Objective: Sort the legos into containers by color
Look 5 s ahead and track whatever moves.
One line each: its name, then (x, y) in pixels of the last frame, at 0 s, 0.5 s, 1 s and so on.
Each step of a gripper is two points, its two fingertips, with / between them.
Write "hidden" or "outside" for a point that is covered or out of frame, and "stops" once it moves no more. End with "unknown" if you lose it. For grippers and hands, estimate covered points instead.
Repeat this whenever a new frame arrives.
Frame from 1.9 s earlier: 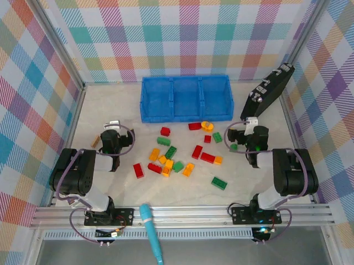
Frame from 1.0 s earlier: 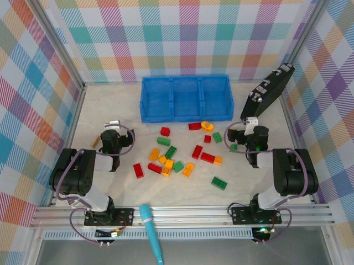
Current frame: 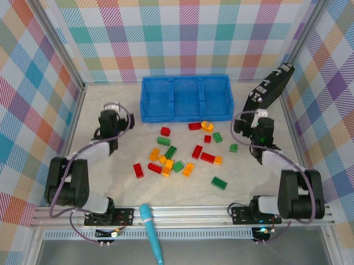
small green brick: (233, 148) (233, 148) (233, 148) (233, 148) (233, 148) (231, 131) (226, 109) (217, 104) (216, 110) hidden hidden
robot's left gripper: (110, 117)/(129, 115) (98, 62)/(124, 65) (117, 82)/(139, 87) (136, 97)/(156, 105) (143, 107)/(162, 117) (136, 111)/(156, 121) (138, 113)/(157, 125) stops
robot's right gripper: (239, 121)/(258, 123) (242, 127)/(259, 136) (236, 138)/(250, 147) (229, 143)/(240, 148) (231, 145)/(237, 147) (230, 131)/(235, 132) (224, 102)/(229, 103) (212, 99)/(217, 99) (210, 104)/(219, 105) (207, 117)/(219, 117) (203, 123)/(218, 123)

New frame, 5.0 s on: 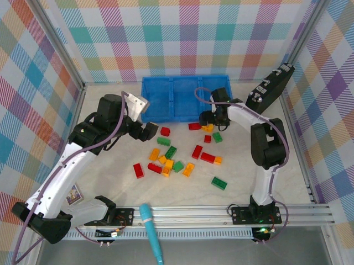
rounded yellow brick: (207, 126) (207, 127) (205, 129) (209, 131) (201, 122) (193, 113) (185, 104) (186, 107) (186, 110) stops
robot's left gripper: (136, 113)/(155, 125) (136, 112)/(155, 125) (136, 113)/(155, 126) (135, 113)/(154, 126) (133, 112)/(152, 125) (131, 112)/(151, 125) stops
robot's right gripper: (203, 123)/(218, 123) (201, 123)/(215, 123) (200, 124)/(212, 124) (203, 128)/(209, 128) (199, 114)/(205, 113) (182, 90)/(187, 88) (178, 99)/(183, 97) (179, 105)/(189, 101) (182, 115)/(199, 113) (183, 122)/(201, 121) (182, 127)/(199, 126)

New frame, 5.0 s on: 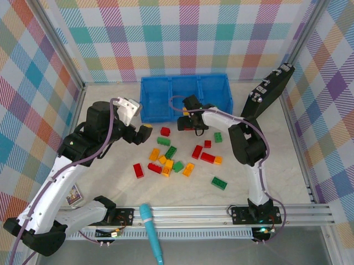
red brick: (189, 126) (189, 127) hidden hidden hidden hidden hidden (158, 107) stops
robot's left gripper: (129, 112)/(149, 126) (130, 112)/(149, 126) (128, 112)/(148, 125) (119, 111)/(141, 124) (116, 110)/(138, 124) (114, 110)/(137, 123) (114, 110)/(137, 123) (114, 107)/(137, 120) (116, 106)/(139, 120) (114, 106)/(137, 120) (113, 107)/(136, 120)
robot's right gripper: (182, 127)/(199, 126) (184, 126)/(195, 125) (186, 125)/(196, 123) (163, 89)/(173, 82) (151, 101)/(157, 92) (151, 110)/(156, 96) (149, 96)/(159, 81) (196, 109)/(213, 101) (211, 127)/(229, 126) (213, 137)/(229, 136) (217, 136)/(224, 136)

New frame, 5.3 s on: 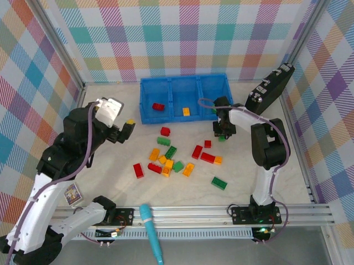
medium green brick: (222, 136) (218, 120) (213, 103) (212, 95) (212, 94) stops
long green brick: (219, 183) (219, 183) (219, 183) (219, 183) (219, 183) (219, 183) (219, 183) (219, 183) (218, 181) (215, 171) (213, 154)
robot's left gripper: (105, 106)/(130, 119) (99, 106)/(125, 119) (97, 104)/(123, 117) (97, 105)/(123, 118) (101, 104)/(126, 117) (103, 103)/(129, 116) (104, 103)/(130, 117) (102, 104)/(127, 117) (101, 104)/(127, 117) (101, 104)/(127, 118) (98, 105)/(124, 118)
robot's right gripper: (219, 135)/(224, 135) (218, 100)/(224, 100) (212, 94)/(218, 93) (209, 94)/(217, 92) (220, 105)/(233, 105) (219, 162)/(234, 168) (219, 177)/(236, 191) (214, 179)/(231, 192) (210, 178)/(227, 188) (214, 181)/(225, 187) (207, 150)/(219, 153)

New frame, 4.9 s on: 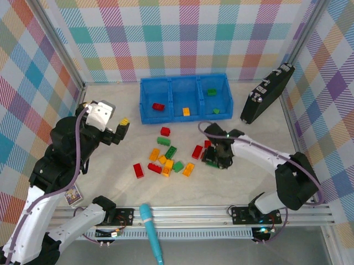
long green brick: (212, 162) (215, 119) hidden (215, 103) (216, 105) stops
robot's right gripper: (207, 161)/(219, 165) (211, 112)/(223, 113) (214, 96)/(225, 97) (211, 103)/(221, 104) (209, 104)/(223, 106) (212, 102)/(222, 104) (209, 129)/(219, 127) (207, 148)/(219, 148) (214, 156)/(226, 158) stops

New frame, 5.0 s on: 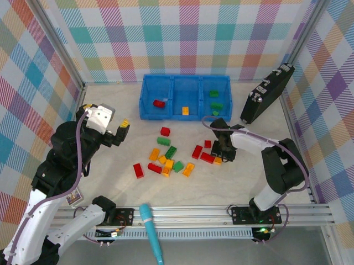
small yellow brick: (218, 160) (218, 158) (216, 147) (203, 109) (193, 99) hidden hidden (177, 97) stops
robot's right gripper: (216, 155)/(226, 158) (217, 157)/(225, 160) (217, 152)/(223, 153) (199, 100)/(205, 100) (190, 92)/(195, 92) (175, 99)/(181, 96) (175, 102)/(183, 98) (190, 108)/(200, 105) (201, 152)/(214, 147) (202, 166)/(214, 158) (206, 162)/(213, 157)

